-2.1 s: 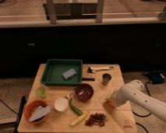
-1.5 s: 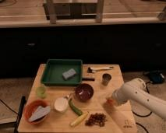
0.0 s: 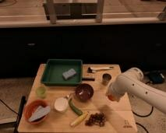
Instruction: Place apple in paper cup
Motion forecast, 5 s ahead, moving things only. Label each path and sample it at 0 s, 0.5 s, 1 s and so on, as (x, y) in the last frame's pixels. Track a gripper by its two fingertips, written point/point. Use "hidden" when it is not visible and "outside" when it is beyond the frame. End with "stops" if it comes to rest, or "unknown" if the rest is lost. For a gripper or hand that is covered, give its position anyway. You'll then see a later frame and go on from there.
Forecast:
red apple: (112, 97) (109, 96) (107, 94) (104, 93) (101, 92) (99, 92) (97, 92) (92, 92) (88, 92) (85, 92) (80, 92)
robot's right gripper: (109, 97)/(108, 97) (106, 96)/(105, 96) (104, 95)/(102, 95) (101, 94)/(100, 94) (98, 94)/(97, 93) (96, 94)/(95, 93) (93, 94)/(92, 93) (90, 94)/(88, 94) (86, 95)/(85, 94) (82, 95)/(80, 95) (78, 94)/(76, 95)

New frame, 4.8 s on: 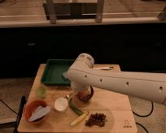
red apple: (82, 92) (78, 92) (73, 93) (70, 94) (68, 96) (67, 98) (66, 100) (65, 101) (65, 103) (65, 104) (65, 105)
robot's right gripper: (79, 95)/(78, 95) (76, 95)/(75, 95) (72, 95)/(70, 96) (68, 97)/(67, 97) (65, 99)/(64, 99) (64, 101)/(63, 101) (64, 103)/(62, 103) (63, 105)/(62, 105) (63, 107)/(62, 107) (63, 108)/(61, 109) (62, 109)/(61, 109)

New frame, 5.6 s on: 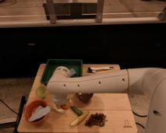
white paper cup: (61, 105) (61, 106) (62, 106) (62, 106) (63, 106) (63, 106) (63, 106) (64, 107) (64, 107) stops

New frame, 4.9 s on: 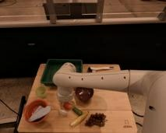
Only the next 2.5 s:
red apple: (68, 106) (66, 106) (64, 107) (62, 107) (60, 107) (59, 107)
white paper cup: (65, 108) (64, 108) (63, 109) (62, 109) stops
robot's right gripper: (65, 109)/(64, 109) (64, 109)/(63, 110) (61, 110)/(60, 111) (59, 111)/(57, 111) (59, 111)/(53, 112) (65, 109)/(47, 113)

